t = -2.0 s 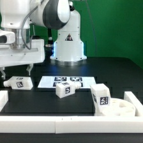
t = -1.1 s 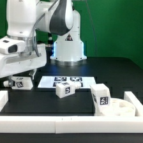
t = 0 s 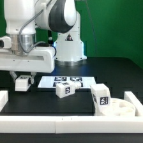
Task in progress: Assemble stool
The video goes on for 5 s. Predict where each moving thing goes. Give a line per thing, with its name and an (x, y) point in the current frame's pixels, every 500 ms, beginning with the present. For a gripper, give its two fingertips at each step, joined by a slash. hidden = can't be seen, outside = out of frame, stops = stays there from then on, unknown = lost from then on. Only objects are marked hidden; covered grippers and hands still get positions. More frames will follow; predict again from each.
white stool leg: (23, 83) (26, 83) (27, 84) (31, 84) (33, 84) (33, 84) (33, 84) (33, 84) (33, 84) (34, 80) (35, 69)
gripper: (19, 82)/(29, 83) (20, 82)/(33, 83) (21, 82)/(40, 83) (30, 82)/(48, 82) (27, 78)/(44, 78) (22, 77)/(40, 76) (21, 81)/(38, 81) (23, 81)/(40, 81) (25, 82)/(41, 82) (28, 82)/(37, 82) (29, 65)/(39, 64)

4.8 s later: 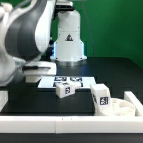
white stool leg: (34, 74) (37, 62) (50, 51) (67, 45) (87, 52) (107, 60) (115, 71) (121, 82) (128, 90) (130, 93) (130, 96)
gripper: (29, 76)/(38, 76) (31, 61)/(41, 60) (52, 41)/(64, 39) (60, 38)/(73, 37) (96, 48)/(110, 48) (102, 53)/(117, 52) (117, 67)/(132, 67) (118, 73)/(133, 73) (122, 82)/(137, 82) (123, 84)/(138, 85) (124, 89)/(139, 90)

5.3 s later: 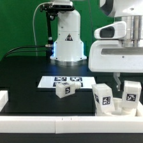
white stool leg: (131, 98) (133, 98) (133, 98) (133, 98) (132, 98) (130, 97) (129, 96) (127, 96) stops
gripper: (124, 90)/(139, 90) (122, 90)/(142, 91) (119, 87)/outside (121, 89)/outside (128, 89)/outside (127, 88)/(139, 92) (130, 88)/(136, 92) (131, 90)/(130, 94) (131, 88)/(132, 94) (129, 77)/outside (124, 77)/outside

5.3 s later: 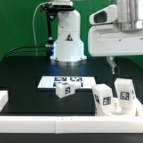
white stool leg: (126, 96) (126, 96) (126, 96) (126, 96) (126, 96) (126, 96) (127, 96) (128, 97) (129, 98) (131, 98) (133, 98)
white stool leg: (104, 99) (104, 99) (104, 99) (104, 99) (104, 99) (102, 98) (101, 97) (100, 96) (101, 97) (103, 99) (106, 100)
gripper: (119, 73)/outside (118, 76)/outside (122, 81)/(140, 78) (118, 91)/(129, 84) (119, 92)/(126, 88) (118, 91)/(129, 90) (120, 90)/(134, 92) (125, 89)/(137, 93) (132, 88)/(137, 94) (138, 91)/(137, 97) (139, 89)/(138, 98)

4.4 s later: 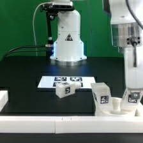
white stool leg: (102, 98) (106, 100) (106, 100) (106, 100) (106, 100) (106, 100) (106, 100) (106, 100) (106, 100) (104, 99) (106, 100)
gripper: (136, 91)/(136, 96) (139, 91)/(138, 98) (135, 77)/outside (130, 79)/outside (127, 82)/outside (127, 84)/outside (128, 85)/outside (132, 89)/(137, 81) (133, 100)/(139, 92) (132, 98)/(138, 94) (126, 96)/(140, 96)

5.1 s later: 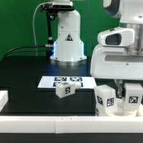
white stool leg: (133, 99) (129, 100) (127, 100) (126, 99) (126, 99) (126, 98) stops
white stool leg: (106, 100) (106, 100) (105, 100) (105, 100) (104, 100) (104, 99) (103, 99) (103, 99) (103, 99) (103, 99) (102, 99)
gripper: (125, 96)/(140, 96) (123, 96)/(137, 98) (123, 95)/(134, 99) (129, 95)/(129, 100) (129, 93)/(129, 100) (128, 81)/(137, 88) (123, 79)/(142, 85) (116, 77)/(142, 79) (122, 79)/outside (121, 83)/(142, 79) (116, 90)/(135, 85)

